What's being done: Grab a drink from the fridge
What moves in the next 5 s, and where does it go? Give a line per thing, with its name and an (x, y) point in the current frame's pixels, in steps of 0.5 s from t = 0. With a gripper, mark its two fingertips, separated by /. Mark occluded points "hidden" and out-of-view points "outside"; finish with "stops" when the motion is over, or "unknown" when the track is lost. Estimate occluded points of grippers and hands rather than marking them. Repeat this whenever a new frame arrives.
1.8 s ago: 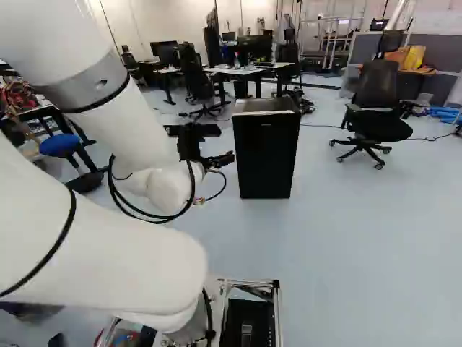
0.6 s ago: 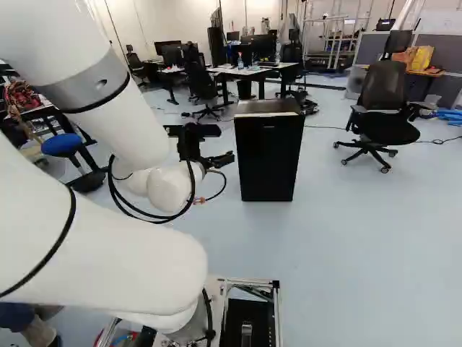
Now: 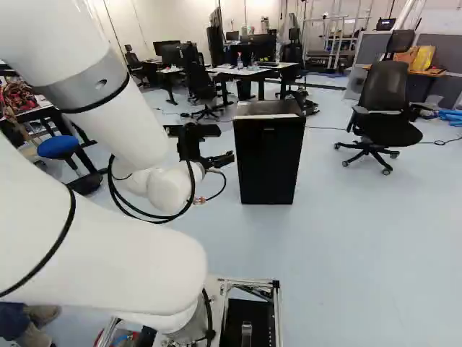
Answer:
black mini fridge door: (268, 163) (269, 166) (269, 169) (269, 172) (264, 175) (263, 177) (262, 178) (262, 179) (262, 181) stops

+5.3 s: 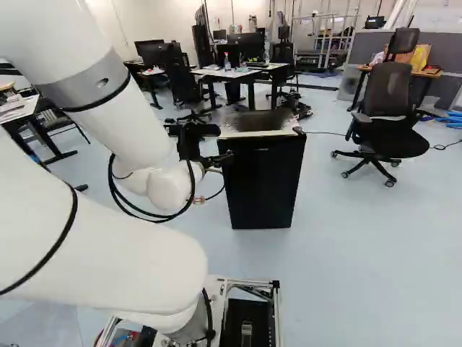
black gripper with orange fingertips: (232, 153)/(194, 147) (227, 150)/(191, 145) (222, 147)/(188, 142) (218, 145)/(186, 141) (214, 145)/(185, 140) (214, 146)/(186, 140) (214, 147)/(189, 140) (217, 149)/(193, 139) (219, 149)/(199, 137) (223, 150)/(204, 137) (225, 152)/(208, 137)

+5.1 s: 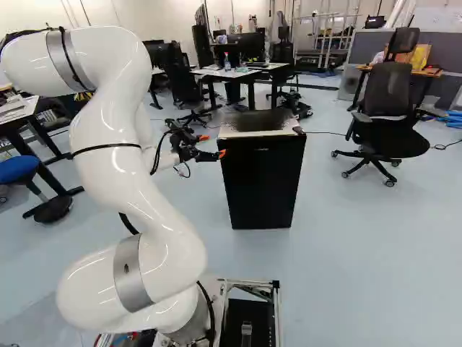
black gripper with orange fingertips: (225, 152)/(209, 137) (228, 153)/(212, 138) (230, 153)/(214, 138) (230, 153)/(214, 139) (230, 153)/(215, 140) (231, 153)/(216, 140) (232, 154)/(217, 141) (232, 155)/(218, 141) (232, 157)/(218, 142) (230, 159)/(215, 145) (225, 159)/(209, 146)

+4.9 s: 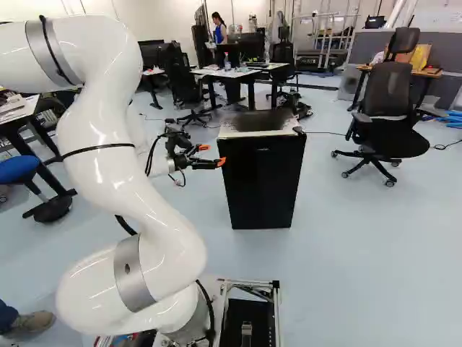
black gripper with orange fingertips: (225, 160)/(209, 147) (222, 158)/(206, 145) (224, 156)/(209, 142) (228, 155)/(213, 141) (231, 156)/(216, 141) (232, 156)/(218, 141) (233, 158)/(219, 142) (233, 161)/(218, 145) stops

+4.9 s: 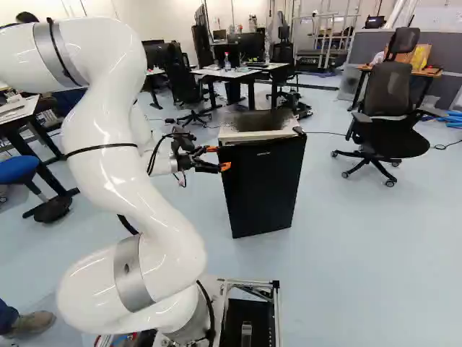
black mini fridge door: (262, 189) (262, 188) (263, 191) (265, 195) (268, 201) (274, 207) (282, 211) (291, 215) (301, 217) (310, 216) (320, 215)
black gripper with orange fingertips: (231, 165)/(219, 148) (235, 164)/(222, 146) (238, 169)/(224, 150) (243, 178)/(230, 156) (250, 188)/(241, 165) (260, 200)/(254, 174) (270, 208)/(270, 180) (281, 215)/(289, 185) (294, 219)/(307, 188) (309, 219)/(326, 189) (323, 220)/(345, 190)

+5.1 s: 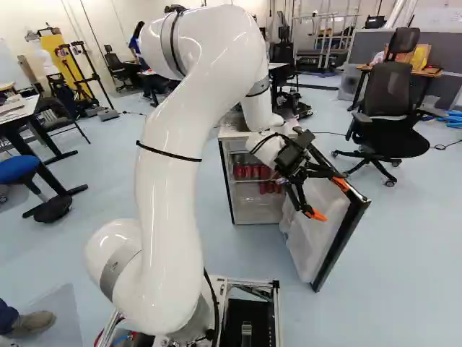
black gripper with orange fingertips: (326, 220)/(349, 190) (330, 215)/(345, 185) (333, 211)/(341, 179) (331, 200)/(326, 169) (325, 185)/(310, 160) (315, 173)/(295, 154) (302, 168)/(279, 153) (293, 166)/(267, 155) (286, 167)/(259, 159) (281, 171)/(253, 165) (276, 176)/(248, 171)

